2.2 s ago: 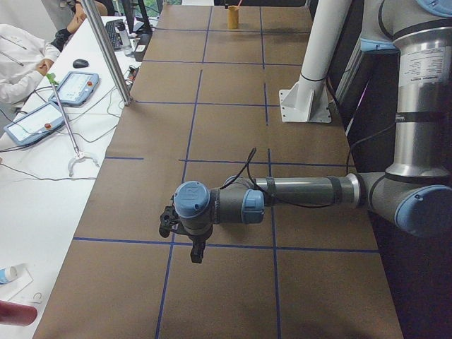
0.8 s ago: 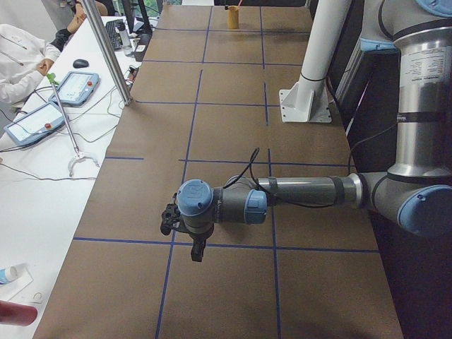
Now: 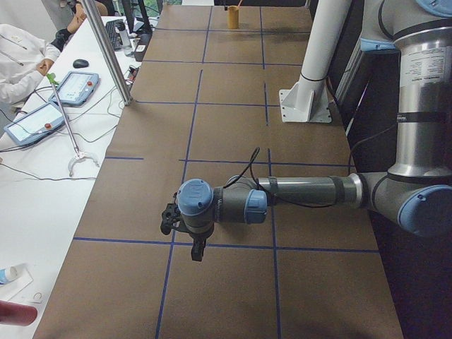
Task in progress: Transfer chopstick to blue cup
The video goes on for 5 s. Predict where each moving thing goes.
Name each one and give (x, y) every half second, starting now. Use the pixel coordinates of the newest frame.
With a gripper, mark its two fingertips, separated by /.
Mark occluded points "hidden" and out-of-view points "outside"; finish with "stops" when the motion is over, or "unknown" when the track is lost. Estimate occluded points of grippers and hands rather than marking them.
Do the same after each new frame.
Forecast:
blue cup: hidden hidden hidden (221, 210) (220, 208) (213, 180) (206, 137) (212, 119) (217, 101) (219, 95) (219, 95)
robot's left gripper: (201, 254)/(206, 228) (200, 238)/(203, 213) (207, 225)/(207, 203) (214, 223)/(214, 203) (216, 218)/(216, 210) (212, 197)/(212, 196) (213, 132)/(213, 131) (220, 99)/(219, 98) (220, 94)/(220, 94) (221, 94)/(221, 94) (219, 90)/(217, 82)

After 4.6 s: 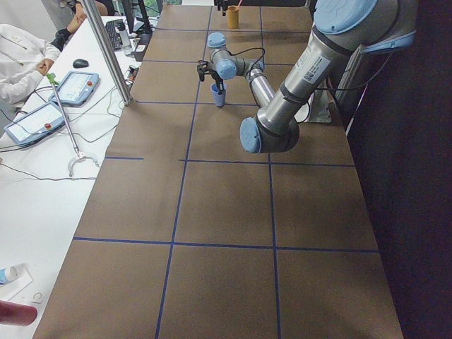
pink chopstick: (238, 7) (238, 7) (238, 7) (238, 7) (238, 7) (238, 7) (237, 7) (236, 7) (229, 7) (222, 5) (218, 8)
robot's left gripper: (221, 94)/(221, 93) (218, 89)/(215, 79) (207, 91)/(203, 76) (206, 97)/(201, 81) (206, 97)/(201, 81) (206, 98)/(201, 82) (207, 100)/(203, 84) (208, 101)/(203, 85) (209, 101)/(204, 85) stops
robot's right gripper: (227, 14)/(222, 8) (230, 13)/(225, 8) (236, 5)/outside (239, 0)/outside (243, 2)/outside (243, 3)/outside (243, 4)/(244, 1) (243, 3)/(244, 2) outside outside outside

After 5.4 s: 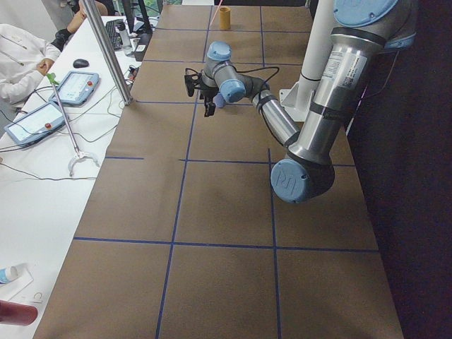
pink chopstick: (216, 11) (218, 32) (220, 52) hidden hidden hidden hidden hidden hidden (224, 83) (224, 83)
robot's left gripper: (206, 118)/(202, 102) (203, 135)/(199, 119) (205, 141)/(200, 125) (205, 141)/(200, 125) (205, 140)/(200, 124) (205, 139)/(200, 123) (205, 142)/(201, 126) (204, 165)/(204, 148) (201, 208)/(207, 187) (204, 251)/(213, 226) (204, 247)/(209, 221)
robot's right gripper: outside (224, 26)/(225, 26) (224, 48)/(225, 48) (225, 54)/(226, 54) (226, 58)/(226, 58) (224, 59)/(228, 57) (217, 52)/(224, 49) (204, 30)/(210, 28) (212, 12)/(213, 9) (227, 5)/(226, 0) (233, 1)/outside

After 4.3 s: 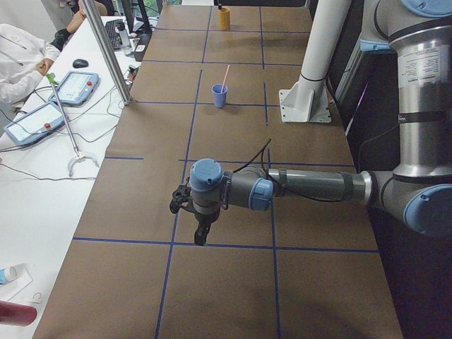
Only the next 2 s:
robot's left gripper: (203, 239)/(212, 216) (202, 252)/(210, 227) (204, 242)/(208, 217) (208, 241)/(215, 217) (215, 248)/(223, 223)
robot's right gripper: (222, 8)/(222, 3) (232, 2)/outside (234, 1)/outside stops

